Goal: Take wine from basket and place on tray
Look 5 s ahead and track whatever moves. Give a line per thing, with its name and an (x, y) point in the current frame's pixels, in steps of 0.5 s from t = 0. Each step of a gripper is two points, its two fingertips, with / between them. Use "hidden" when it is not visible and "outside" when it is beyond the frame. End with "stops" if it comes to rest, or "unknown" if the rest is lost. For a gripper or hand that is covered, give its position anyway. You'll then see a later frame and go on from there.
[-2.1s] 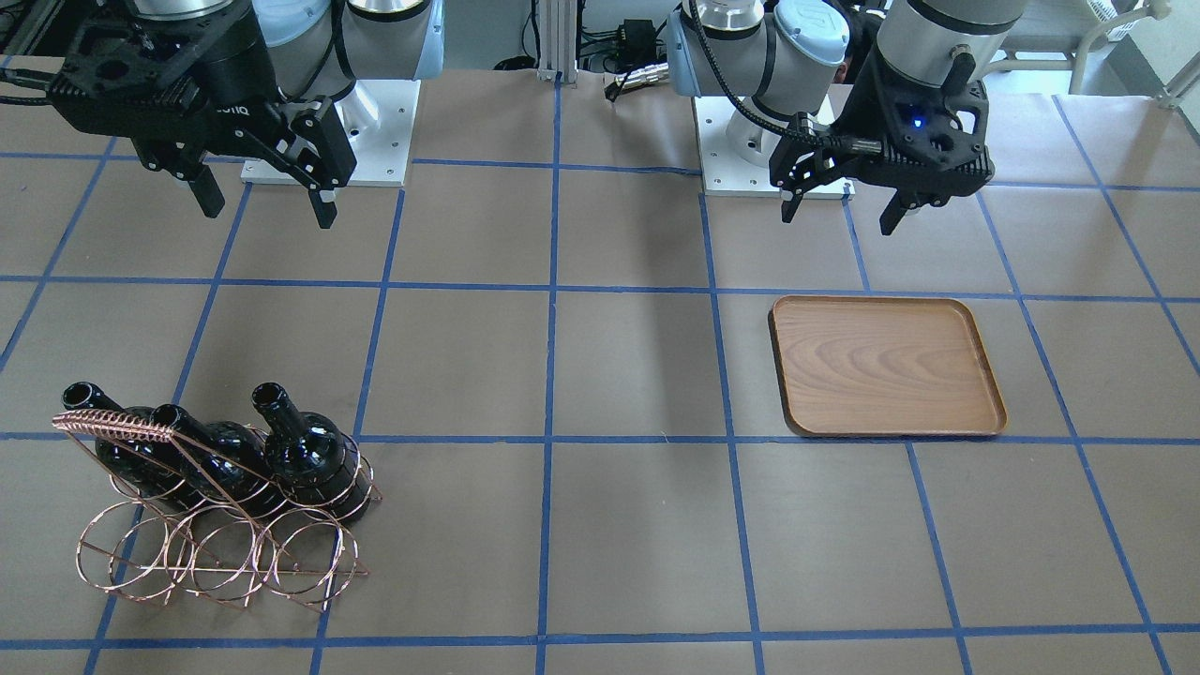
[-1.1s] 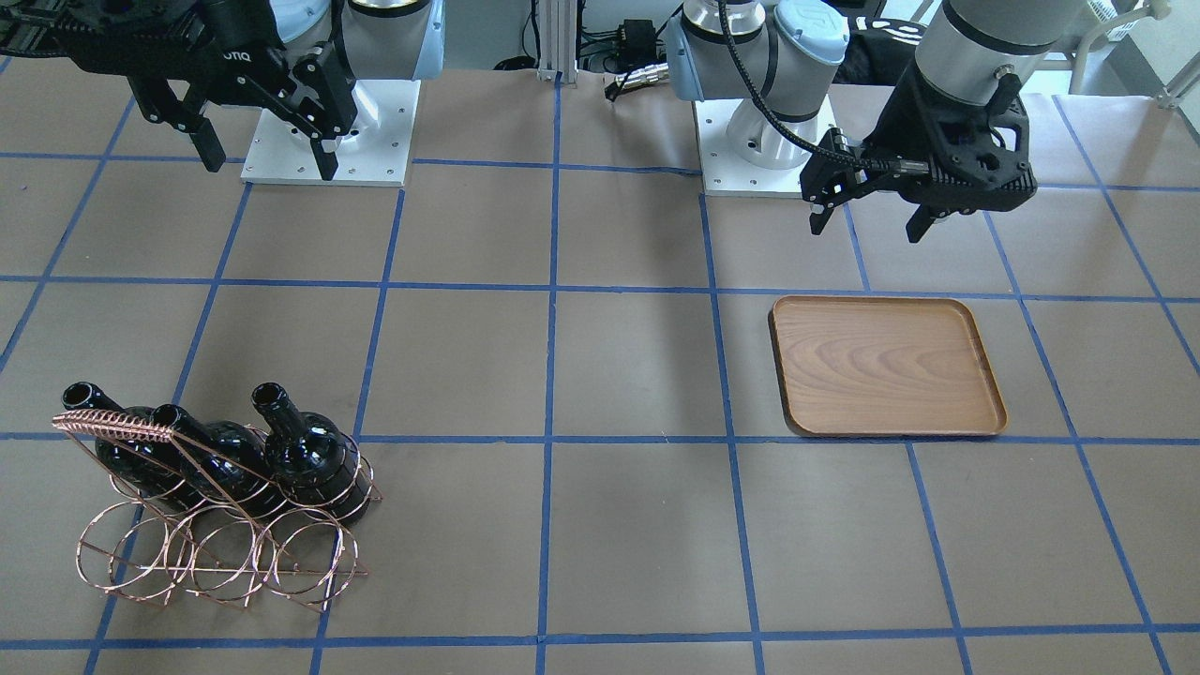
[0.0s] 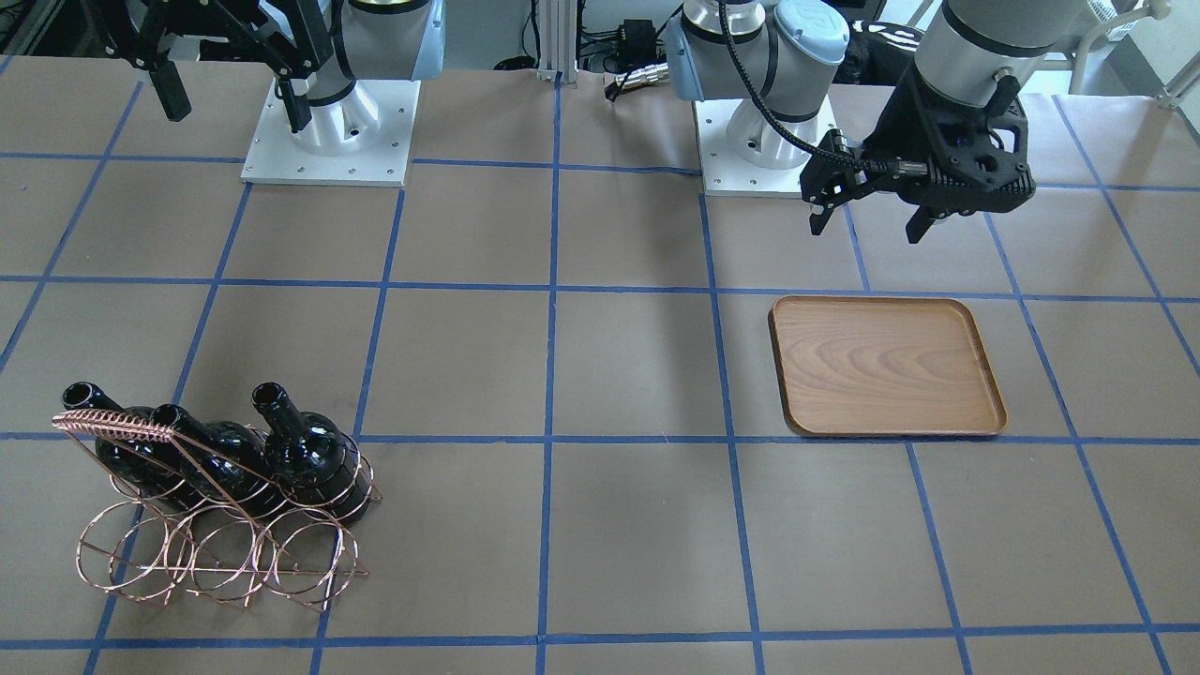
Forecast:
robot's left gripper: (905, 237)/(817, 229) (901, 248)/(815, 241) (902, 265)/(818, 259) (911, 269)/(825, 263) (932, 261)/(844, 259) (923, 256)/(836, 255) (909, 214)/(819, 210) (889, 199)/(798, 192) (869, 196)/(780, 185) (862, 190)/(772, 178) (860, 186)/(771, 173)
robot's right gripper: (297, 128)/(184, 119) (279, 130)/(166, 120) (273, 148)/(160, 135) (265, 146)/(151, 132) (278, 171)/(165, 158) (315, 168)/(211, 158) (320, 198)/(221, 188) (245, 286)/(149, 278) (200, 380)/(105, 370) (209, 412)/(113, 404) (211, 429)/(122, 421)

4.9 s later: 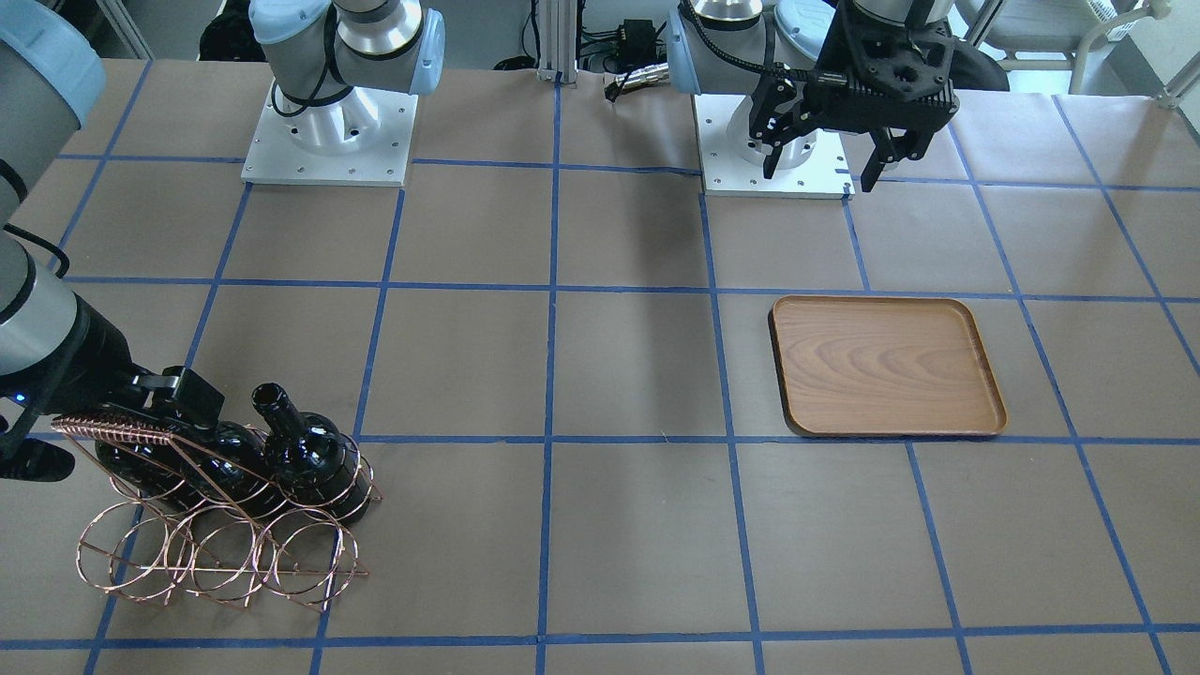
dark wine bottle: (223, 461) (223, 461) (223, 461) (223, 461) (210, 440) (220, 377) (344, 288) (458, 275) (566, 310) (636, 332) (645, 334)
robot's right gripper: (210, 427)/(119, 419) (210, 430)/(127, 423) (207, 430)/(144, 424) (207, 425)/(160, 421) (192, 418)/(159, 415) (136, 268)/(94, 265) (290, 162)/(252, 160) (492, 196)/(460, 194) (606, 255)/(577, 252) (661, 268)/(633, 265) (675, 266)/(637, 264)

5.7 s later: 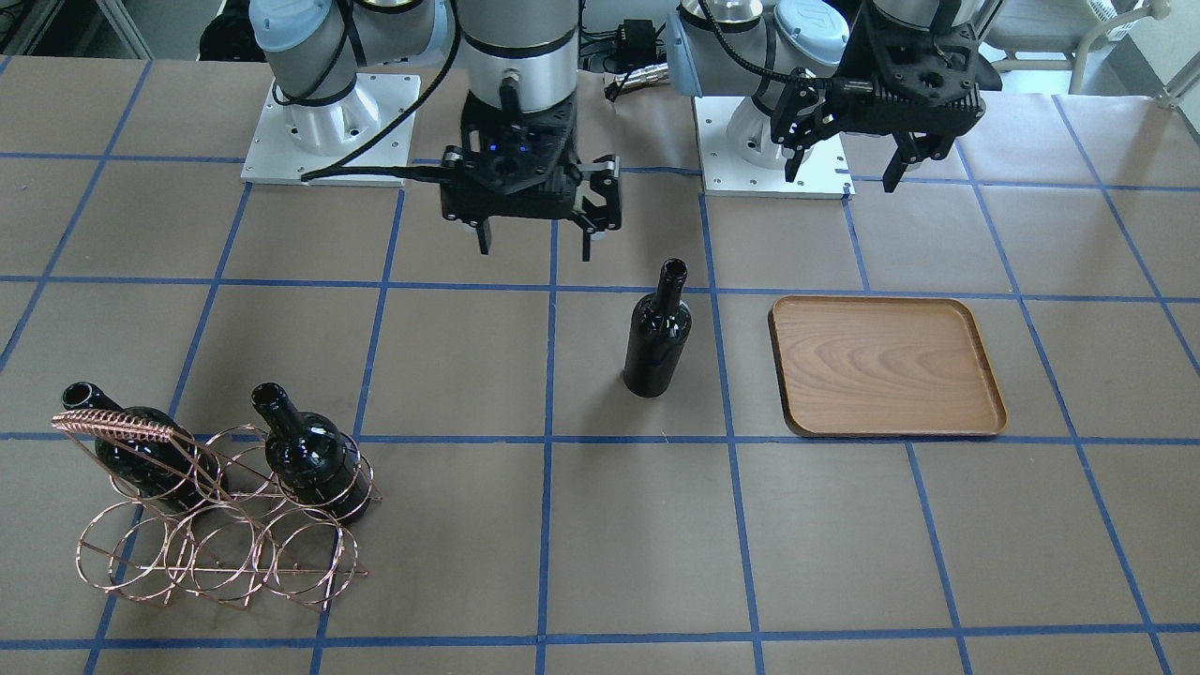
robot's left gripper: (882, 187)/(793, 177) (875, 189)/(786, 179) (841, 200)/(753, 187) (783, 237)/(694, 218) (756, 286)/(670, 264) (712, 318)/(635, 292) (695, 310)/(625, 284) (697, 303)/(635, 280) (688, 305)/(645, 289) stops
robot's right gripper: (586, 252)/(495, 246) (436, 247)/(337, 240) (361, 217)/(261, 209) (355, 229)/(255, 221) stops

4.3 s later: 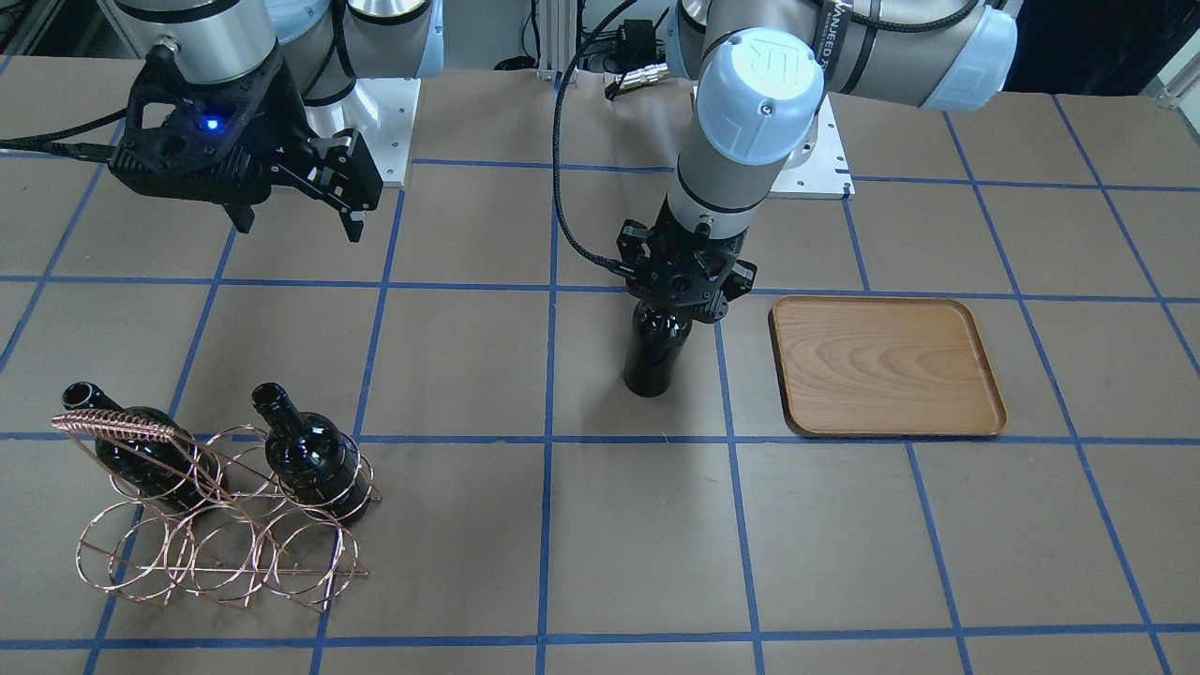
dark wine bottle: (658, 336) (663, 336) (667, 336) (718, 327) (800, 318) (855, 322) (910, 327) (929, 327) stops
robot's left gripper: (687, 304)/(648, 289) (688, 299)/(649, 285) (683, 298)/(657, 288) (735, 290)/(707, 281) (862, 268)/(832, 258) (960, 275)/(932, 265) (981, 290)/(954, 280) (980, 287)/(954, 277) (975, 286)/(949, 276) (972, 286)/(945, 275) (1004, 261)/(928, 237)

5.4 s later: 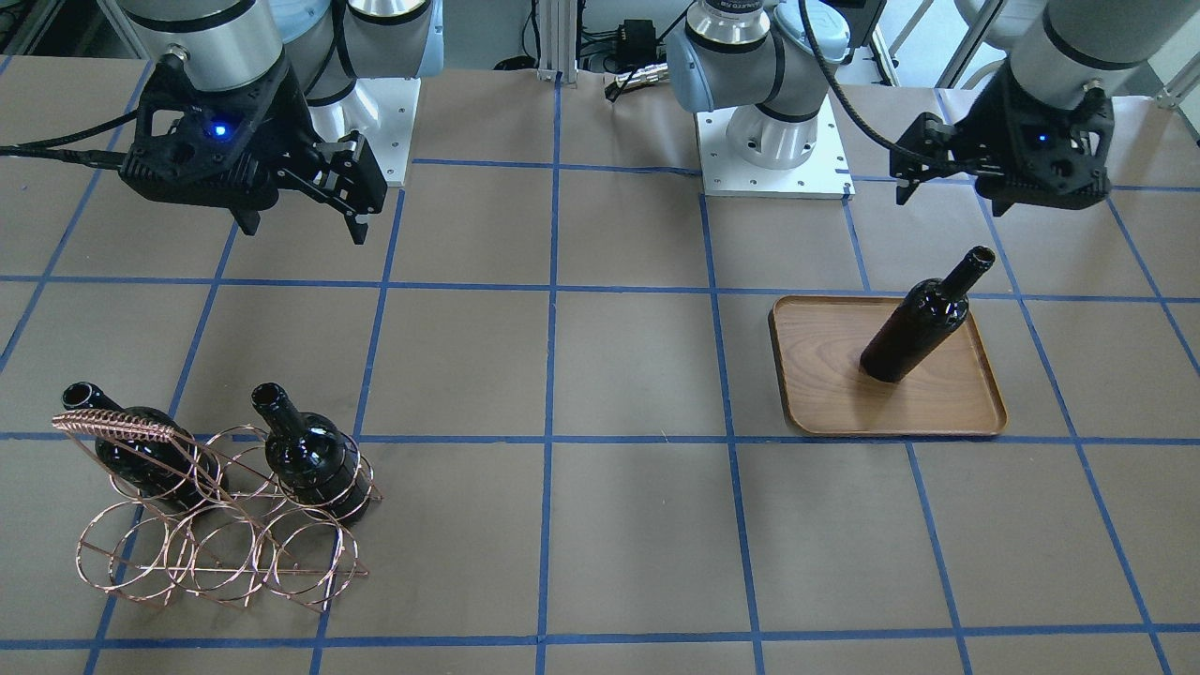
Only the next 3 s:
robot's left gripper: (989, 210)/(902, 199) (890, 198)/(799, 192) (863, 196)/(772, 187) stops
robot's right gripper: (358, 235)/(259, 226) (356, 240)/(256, 231) (358, 253)/(258, 247) (362, 261)/(263, 255) stops

